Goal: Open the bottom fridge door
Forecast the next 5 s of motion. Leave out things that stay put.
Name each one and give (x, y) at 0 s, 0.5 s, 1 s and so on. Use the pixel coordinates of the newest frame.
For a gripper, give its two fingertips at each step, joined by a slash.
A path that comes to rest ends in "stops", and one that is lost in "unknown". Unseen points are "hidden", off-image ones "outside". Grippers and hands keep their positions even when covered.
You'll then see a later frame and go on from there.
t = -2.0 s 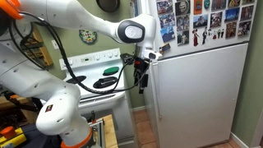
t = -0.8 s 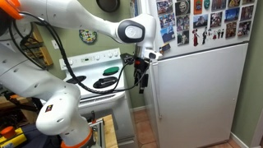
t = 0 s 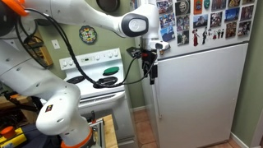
gripper: (152, 84)/(146, 78) (162, 81)/(151, 78) (177, 77)/(162, 77) (181, 78)/(164, 79) (181, 76)/(165, 77) (177, 69)/(162, 72) (167, 69)/(154, 72) (165, 68)/(153, 72) (164, 69)/(152, 72) (162, 68)/(150, 71) (161, 67)/(150, 70)

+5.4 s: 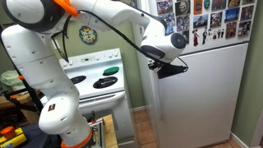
white lower fridge door: (198, 98) (198, 98) (198, 98) (199, 99) (201, 100) (203, 102) (205, 103) stops
gripper: (157, 68)/(152, 69) (157, 68)/(152, 69) (157, 68)/(152, 70) (157, 69)/(153, 70) (168, 74)/(159, 76) (179, 77)/(163, 81) (186, 81)/(168, 85) (183, 75)/(163, 79) (183, 76)/(163, 80) (181, 74)/(160, 76) (174, 67)/(153, 68)

